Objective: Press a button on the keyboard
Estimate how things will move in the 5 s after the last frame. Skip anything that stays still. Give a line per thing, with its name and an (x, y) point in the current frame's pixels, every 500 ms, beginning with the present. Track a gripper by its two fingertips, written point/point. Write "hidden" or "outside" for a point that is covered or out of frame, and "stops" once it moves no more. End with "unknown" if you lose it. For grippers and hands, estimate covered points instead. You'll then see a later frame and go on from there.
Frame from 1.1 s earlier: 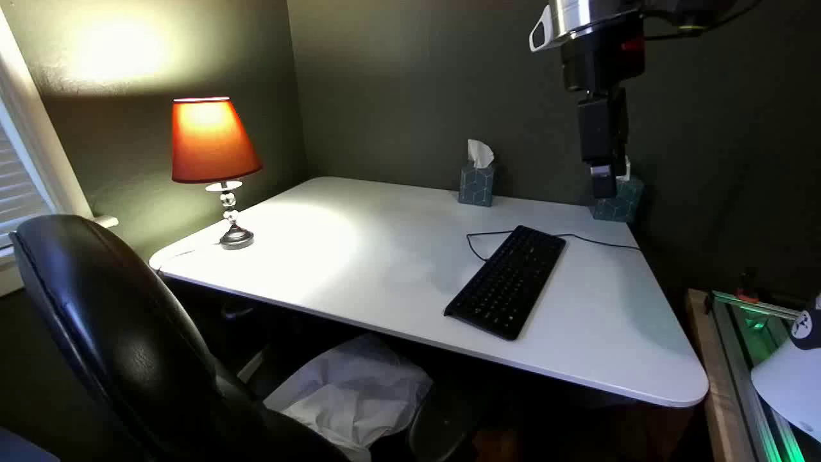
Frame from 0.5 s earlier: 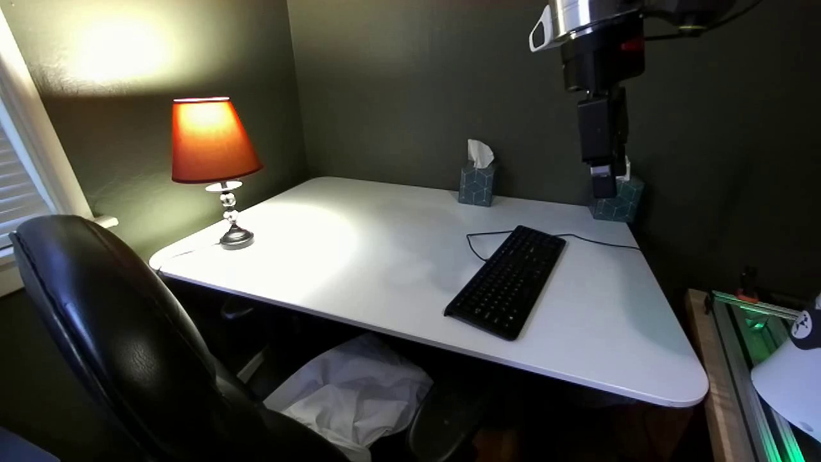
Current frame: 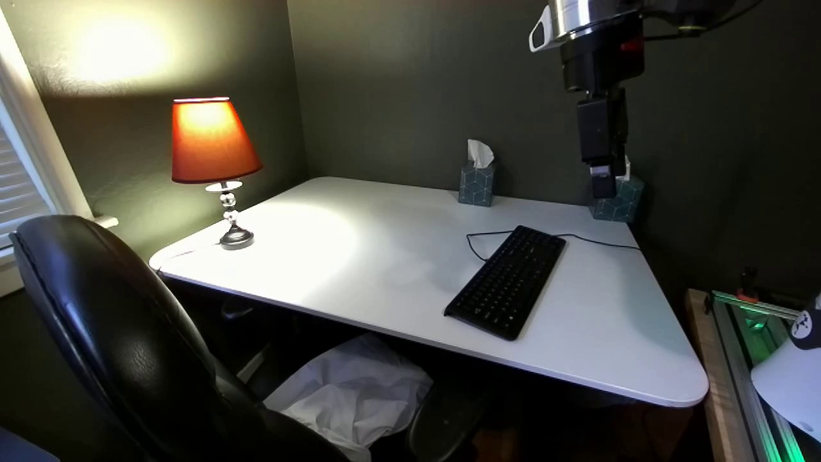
gripper: (614, 176)/(605, 196) (577, 201)/(565, 224) (561, 229)/(550, 257) (564, 248)/(550, 274) (560, 275)/(553, 290) (552, 296)/(552, 297) (550, 300)/(550, 301) (542, 301)/(542, 301) (535, 306)/(535, 307) (528, 311)/(528, 311) (522, 315)/(522, 315)

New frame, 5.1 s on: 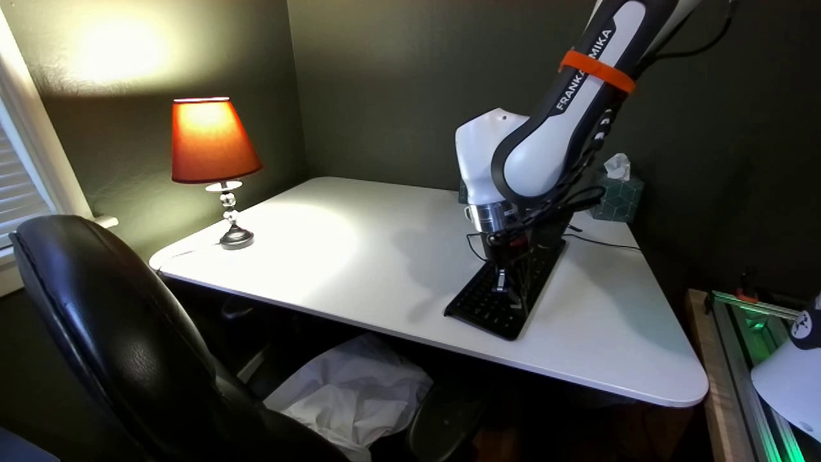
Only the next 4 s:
gripper: (521, 316)/(521, 316) (516, 317)/(516, 317) (512, 319)/(512, 319) (511, 319)/(511, 320) (511, 319)/(511, 319) (511, 313)/(511, 313) (515, 291)/(505, 304) (524, 262)/(505, 285) (530, 242)/(509, 265)

